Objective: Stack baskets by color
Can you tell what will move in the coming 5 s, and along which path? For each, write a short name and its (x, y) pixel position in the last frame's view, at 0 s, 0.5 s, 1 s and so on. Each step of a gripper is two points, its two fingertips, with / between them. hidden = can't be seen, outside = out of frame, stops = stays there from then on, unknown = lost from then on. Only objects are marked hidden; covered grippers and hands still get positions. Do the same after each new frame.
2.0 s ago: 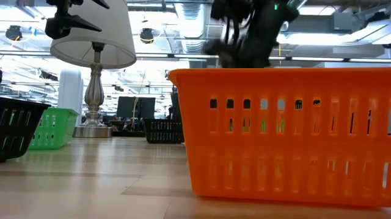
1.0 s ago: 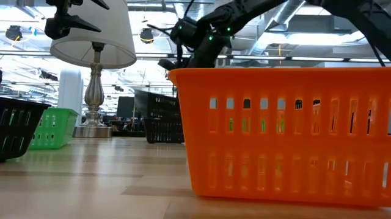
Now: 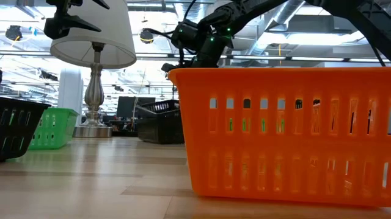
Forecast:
black plastic basket: (164, 118) (164, 128) (164, 128) (164, 128) (164, 128) (157, 128) stops
black plastic basket: (164, 131) (164, 131) (164, 131) (164, 131) (164, 131) (157, 131) (155, 130) stops
robot's left gripper: (101, 31)/(109, 11) (101, 31)/(109, 11) (99, 34)/(107, 14) (98, 34)/(106, 15) (98, 34)/(106, 15) (98, 36)/(106, 17) (98, 36)/(106, 17) (97, 36)/(106, 17) stops
robot's right gripper: (179, 111)/(184, 112) (176, 107)/(185, 111) (199, 85)/(208, 89) (208, 105)/(216, 107) (204, 117)/(212, 119) (173, 113)/(181, 117) (160, 87)/(167, 92) (220, 54)/(229, 60) (267, 35)/(287, 43) (283, 39)/(319, 54) (283, 63)/(333, 77)

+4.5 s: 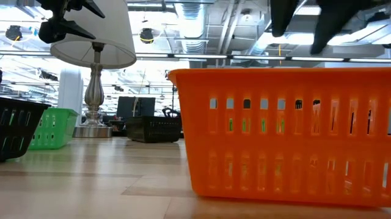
orange plastic basket: (287, 135) (287, 135) (287, 135) (287, 135) (287, 135) (287, 134) (287, 133) (287, 132) (227, 106) (213, 87) (213, 102)
robot's right gripper: (283, 39)/(319, 54) (283, 63)/(333, 77) (304, 67)/(357, 80) (308, 78)/(359, 92) (312, 82)/(334, 88) (285, 83)/(285, 83) (325, 51)/(359, 61) (321, 116)/(347, 121) (243, 78)/(244, 79) (226, 75)/(226, 75) (223, 95)/(224, 95)

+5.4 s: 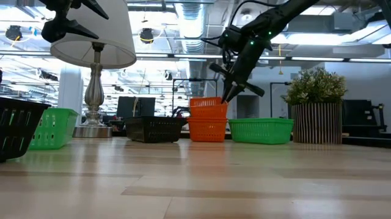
orange plastic basket: (208, 109) (206, 110) (203, 127) stops
robot's left gripper: (99, 38)/(108, 20) (99, 38)/(108, 20) (95, 39)/(104, 21) (70, 65)/(82, 50) (67, 77)/(76, 65) (61, 75)/(70, 63) stops
robot's right gripper: (221, 103)/(221, 104) (217, 102)/(222, 104) (216, 99)/(224, 103) (221, 62)/(231, 71) (238, 53)/(255, 64) (287, 58)/(310, 74) (306, 53)/(329, 72) (300, 47)/(324, 68) (298, 42)/(321, 65) (295, 37)/(315, 60) (295, 35)/(315, 60)

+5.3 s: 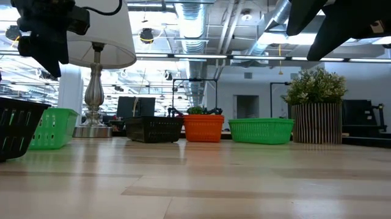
green plastic basket: (44, 128) (44, 128) (44, 128) (44, 128) (78, 123) (109, 111) (137, 87) (165, 64) (184, 52) (196, 49) (204, 48)
robot's left gripper: (59, 76)/(67, 64) (50, 83)/(57, 71) (38, 106)/(39, 107) (25, 125)/(28, 126) (47, 122)/(47, 122) (83, 102)/(83, 102) (96, 91)/(96, 91) (134, 76)/(134, 76) (149, 64)/(149, 64) (159, 56)/(159, 56) (166, 50)/(167, 42)
robot's right gripper: (295, 35)/(316, 60) (294, 35)/(315, 60) (292, 33)/(314, 59) (291, 29)/(312, 56) (269, 44)/(290, 65) (220, 41)/(234, 56) (201, 43)/(212, 57) (197, 38)/(212, 58) (209, 47)/(224, 65) (219, 54)/(223, 59) (223, 58)/(223, 58)

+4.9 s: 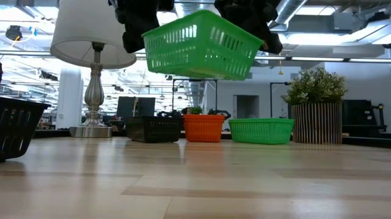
green plastic basket: (202, 47) (211, 51) (249, 77) (257, 108) (258, 107) (258, 106) (261, 114) (262, 128) stops
robot's left gripper: (165, 52)/(166, 49) (179, 6)/outside outside outside outside outside outside outside (51, 7)/outside outside outside
robot's right gripper: (223, 57)/(223, 58) (230, 61)/(230, 61) (259, 71)/(259, 71) (267, 104)/(267, 104) (269, 104)/(269, 104) (269, 104)/(269, 105) (271, 111)/(272, 112) (265, 99)/(271, 104) (250, 61)/(255, 68) (247, 36)/(252, 47) (254, 18)/(260, 30)

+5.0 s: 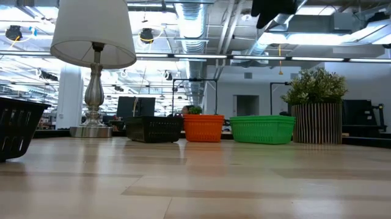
black plastic basket: (17, 128) (17, 128) (36, 117) (67, 101) (135, 65) (154, 41) (165, 43) (169, 54) (165, 77) (161, 94) (160, 100)
robot's left gripper: outside outside outside (62, 90)/(62, 90) (132, 48)/(132, 48) (149, 22)/(149, 22) (146, 21)/(151, 14) outside outside outside outside
robot's right gripper: (254, 18)/(260, 30) outside/(272, 12) outside/(269, 11) outside/(207, 20) (173, 16)/(195, 39) (179, 26)/(194, 41) (193, 42)/(193, 42) (186, 53)/(186, 53) (174, 81)/(174, 81) (171, 95)/(171, 95) (170, 104)/(173, 106)

